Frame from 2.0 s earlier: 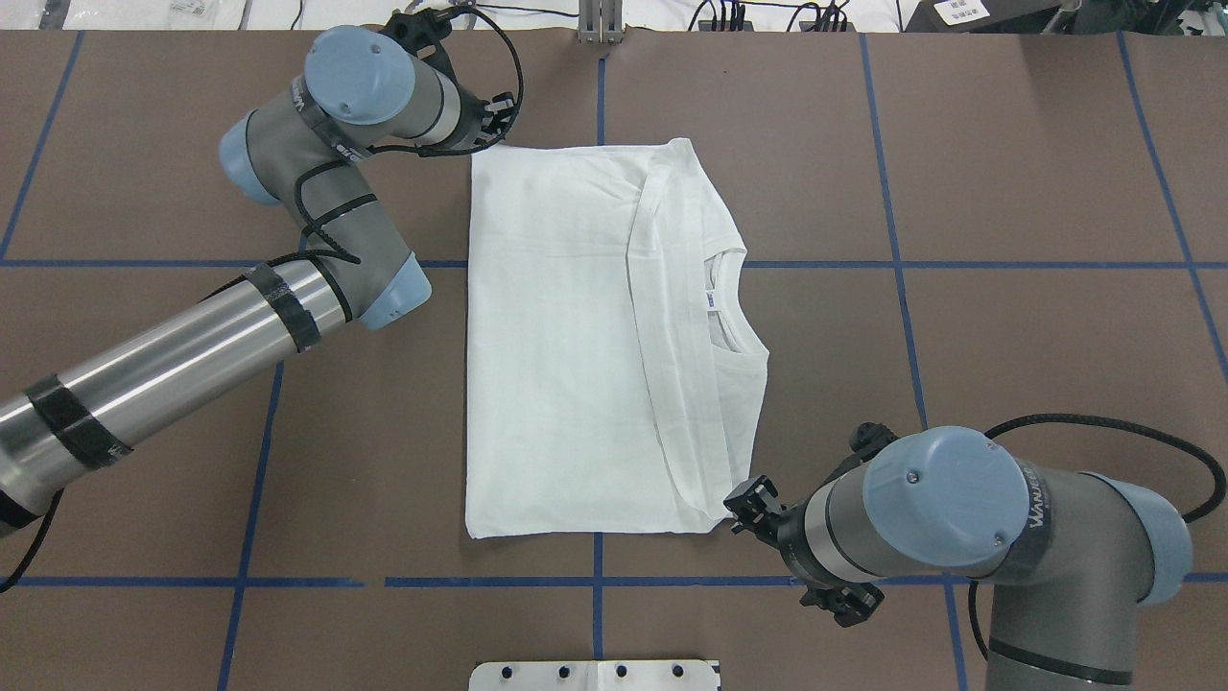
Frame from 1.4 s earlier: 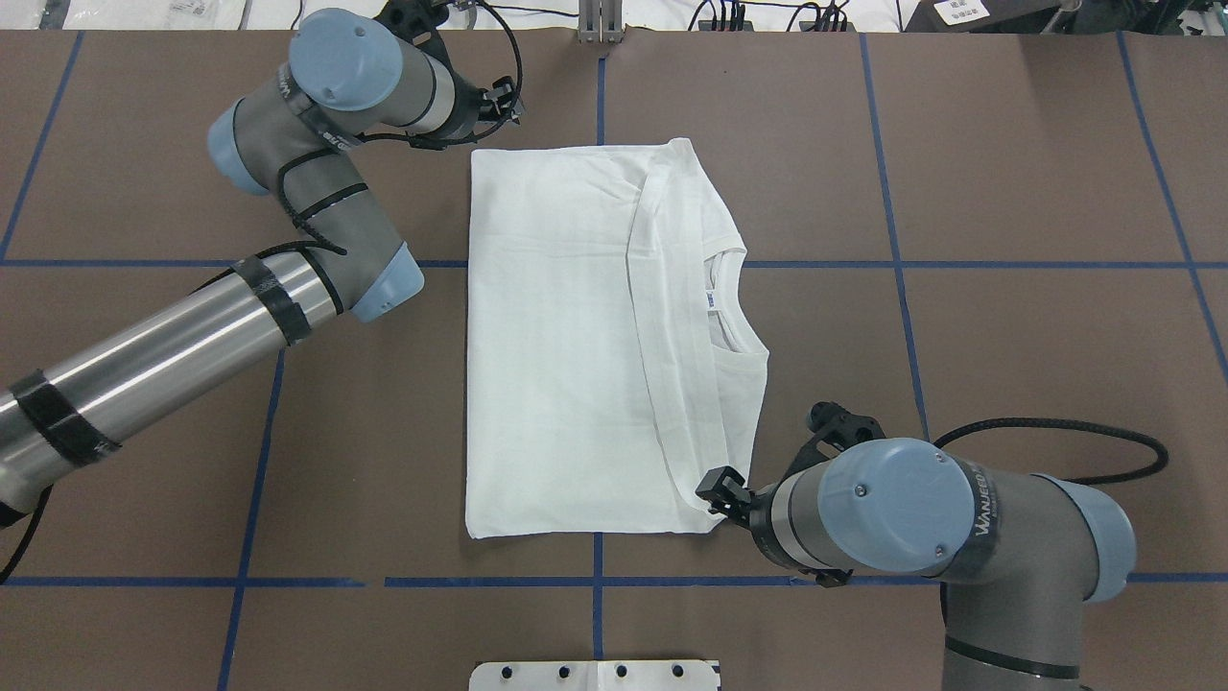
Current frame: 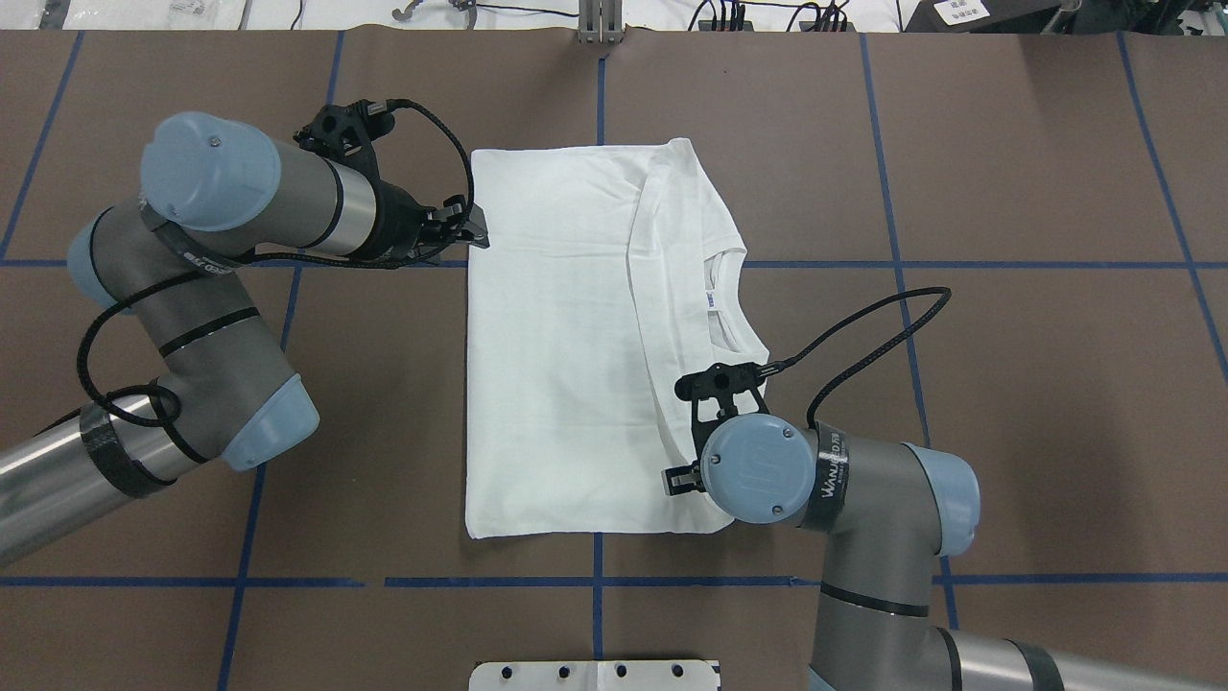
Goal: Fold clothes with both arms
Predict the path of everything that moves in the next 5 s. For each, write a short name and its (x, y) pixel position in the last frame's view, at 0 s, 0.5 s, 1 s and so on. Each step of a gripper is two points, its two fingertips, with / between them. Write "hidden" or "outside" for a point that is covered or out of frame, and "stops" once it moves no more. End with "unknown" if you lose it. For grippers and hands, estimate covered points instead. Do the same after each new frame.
robot's left gripper: (440, 255)/(484, 240) (439, 260)/(486, 244) (446, 281)/(493, 266) (412, 301)/(461, 286) (421, 337)/(472, 323) (426, 348)/(477, 333) stops
robot's right gripper: (692, 477)/(763, 463) (762, 473)/(835, 456) (718, 454)/(793, 456) (673, 374)/(744, 369) (667, 320)/(735, 312) (744, 306)/(812, 292) (696, 306)/(766, 294) (652, 346)/(721, 333) (664, 353)/(731, 338) (735, 331)/(801, 310) (752, 324)/(821, 306)

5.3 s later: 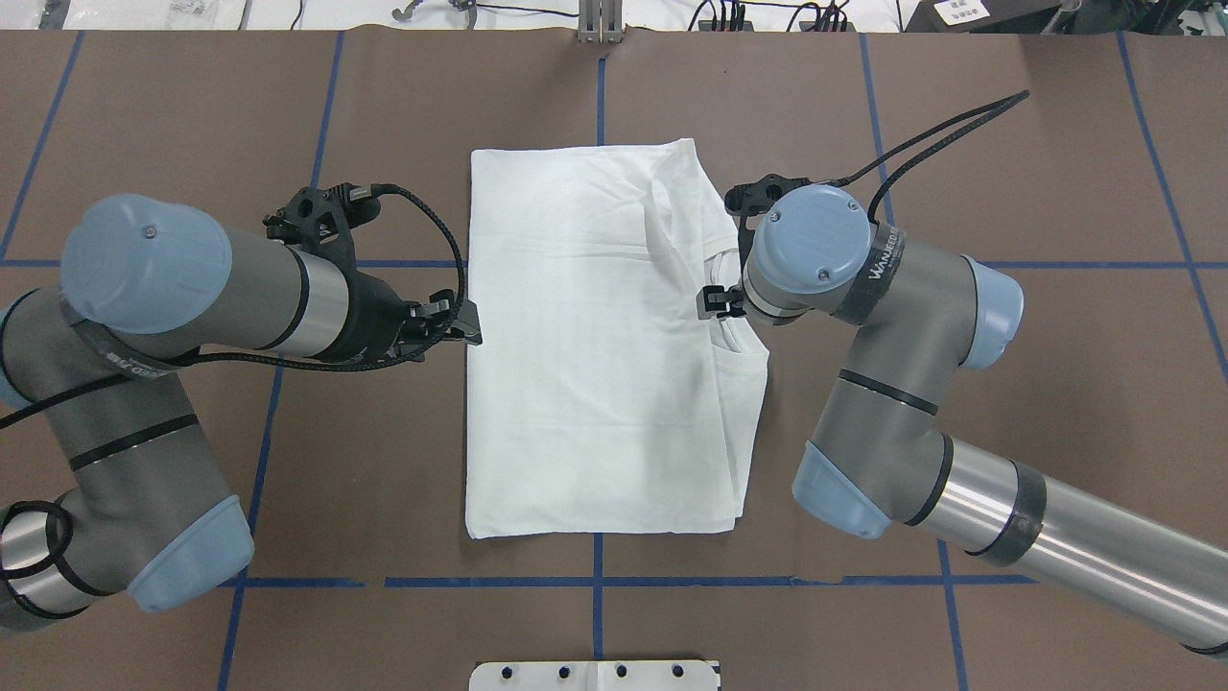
robot's left gripper: (424, 349)/(476, 334) (423, 350)/(475, 335) (423, 351)/(476, 335) (424, 351)/(477, 336) (424, 351)/(477, 336) (422, 351)/(474, 336) (423, 350)/(476, 336) (424, 350)/(479, 335) (431, 384)/(487, 365) (440, 408)/(496, 388) (440, 413)/(495, 393)
robot's right gripper: (722, 312)/(794, 304) (669, 277)/(738, 271) (663, 241)/(727, 231) (728, 214)/(791, 200) (719, 196)/(788, 187) (713, 252)/(787, 266) (698, 309)/(766, 345) (692, 395)/(749, 449) (705, 472)/(752, 527) (713, 507)/(755, 557) (719, 497)/(752, 536)

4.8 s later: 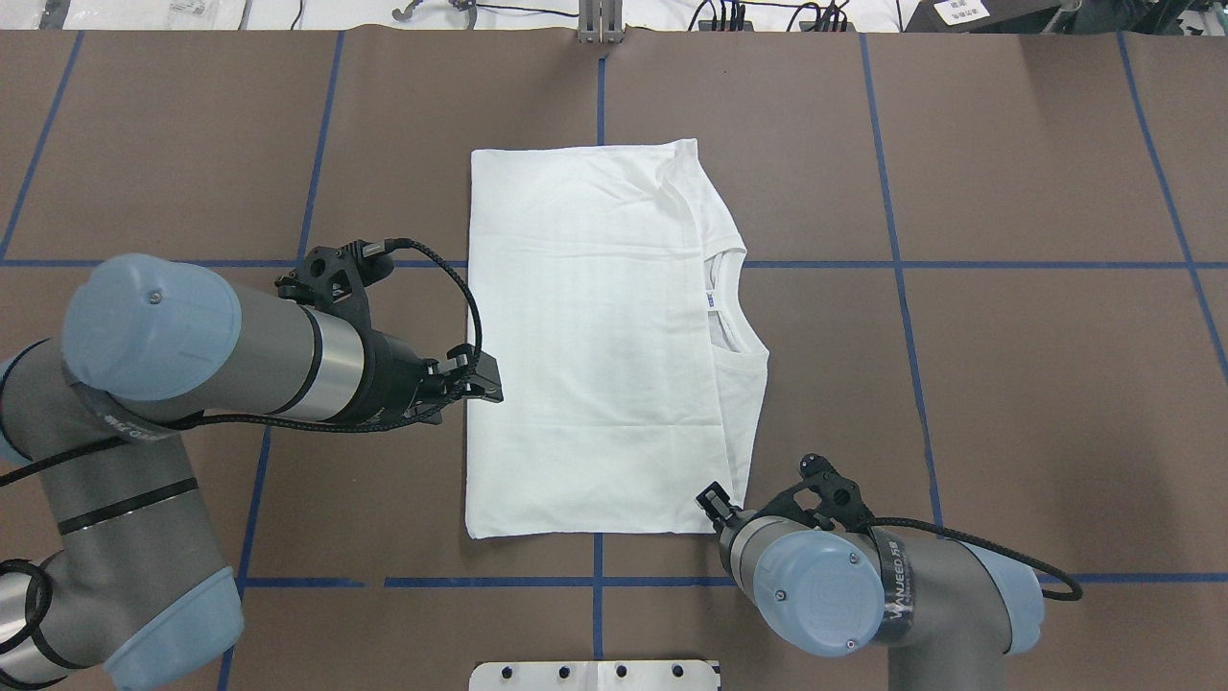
white T-shirt: (604, 340) (604, 340) (604, 340) (604, 340) (604, 341) (604, 342) (604, 342) (604, 342) (606, 343) (604, 383) (601, 429)
robot's left gripper: (440, 412)/(496, 392) (440, 415)/(496, 395) (440, 417)/(496, 397) (443, 423)/(499, 402) (457, 531)/(511, 504) (445, 550)/(496, 525) (446, 541)/(492, 518) (458, 537)/(499, 517) (477, 530)/(492, 523) (484, 526)/(486, 526) (480, 579)/(482, 578)
robot's right gripper: (715, 507)/(750, 548) (722, 487)/(754, 526) (712, 484)/(741, 519) (724, 495)/(727, 499) (722, 495)/(725, 498) (723, 494)/(726, 498) (725, 494)/(728, 498) (726, 494)/(729, 498) (725, 495)/(728, 499) (723, 504)/(726, 507) (708, 579)/(712, 583)

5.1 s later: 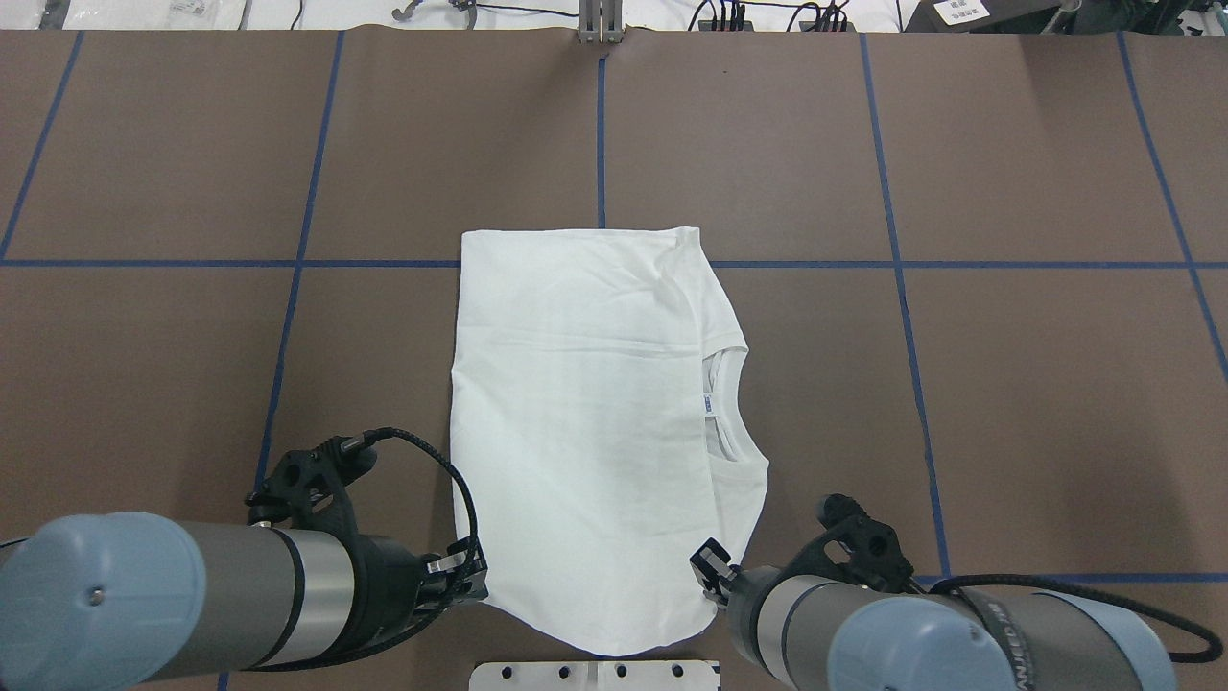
white T-shirt: (601, 436) (600, 433) (610, 356) (605, 332) stops
robot's left gripper: (477, 583)/(479, 582) (479, 455)/(481, 454) (487, 305)/(489, 305) (482, 255)/(484, 254) (439, 229)/(467, 217) (400, 203)/(437, 192) (300, 194)/(338, 196) (82, 159)/(119, 177) outside outside outside
robot's right gripper: (711, 583)/(714, 588) (722, 474)/(725, 479) (720, 308)/(723, 312) (697, 235)/(700, 238) (698, 196)/(723, 217) (750, 158)/(809, 190) (894, 152)/(959, 173) (1102, 152)/(1171, 162) outside outside outside

